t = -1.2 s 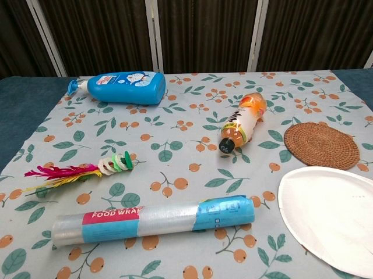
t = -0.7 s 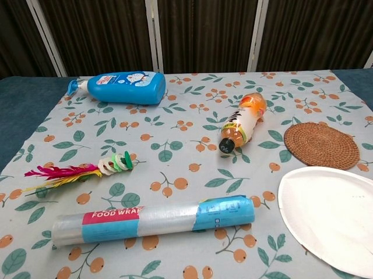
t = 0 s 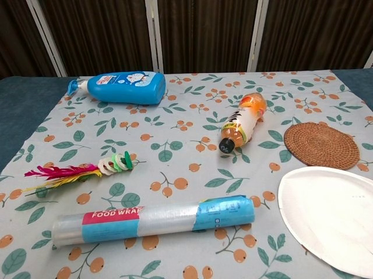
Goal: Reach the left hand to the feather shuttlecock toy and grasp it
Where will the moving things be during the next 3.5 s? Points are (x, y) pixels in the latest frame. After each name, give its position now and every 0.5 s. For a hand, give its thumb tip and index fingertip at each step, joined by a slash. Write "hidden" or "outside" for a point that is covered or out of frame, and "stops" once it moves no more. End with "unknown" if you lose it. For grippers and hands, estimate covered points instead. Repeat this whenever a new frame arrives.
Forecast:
colorful feather shuttlecock: (83, 171) (83, 171) (83, 171) (83, 171) (84, 170) (88, 162) (77, 136) (64, 129)
left robot hand: outside (0, 167)/(1, 153) (16, 176)/(18, 166) (29, 176)/(31, 170) (32, 171)/(34, 168) (37, 155)/(40, 152) (53, 104)/(56, 101) (58, 82)/(62, 79)

